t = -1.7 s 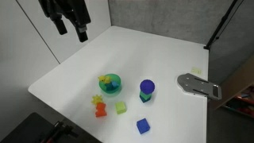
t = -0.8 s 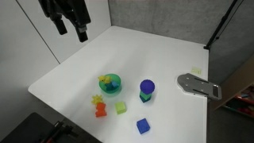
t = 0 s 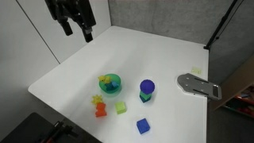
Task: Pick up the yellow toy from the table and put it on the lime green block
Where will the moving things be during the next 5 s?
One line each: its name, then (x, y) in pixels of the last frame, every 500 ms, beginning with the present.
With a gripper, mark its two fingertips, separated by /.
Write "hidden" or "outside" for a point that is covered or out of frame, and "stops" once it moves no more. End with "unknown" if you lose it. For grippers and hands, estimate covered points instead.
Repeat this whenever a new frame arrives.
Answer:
gripper: (89, 42)/(71, 36) (99, 47)/(82, 42) (105, 55)/(91, 50) (112, 68)/(99, 62) (117, 76)/(105, 70) (116, 77)/(103, 71) (106, 84)/(92, 79) (104, 92)/(91, 87) (103, 95)/(91, 90) (102, 97)/(90, 92) (101, 101)/(90, 96)

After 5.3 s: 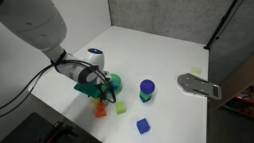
yellow spiky toy: (97, 100) (95, 100) (92, 93) (94, 82) (107, 83) (116, 95) (120, 107) (120, 107) (119, 106) stops
gripper: (101, 102)/(90, 97) (99, 101)/(93, 98) (93, 94)/(88, 92) (96, 81)/(91, 79) (110, 82)/(105, 79) (120, 97)/(114, 92) (123, 109)/(118, 105) (123, 108)/(118, 104) (122, 106)/(116, 103) stops

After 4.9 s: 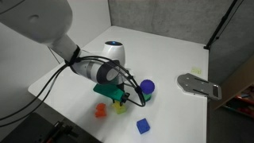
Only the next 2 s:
gripper: (121, 105)/(115, 103) (124, 104)/(112, 99) (123, 94)/(110, 89) (117, 82)/(103, 76) (103, 67)/(88, 61)

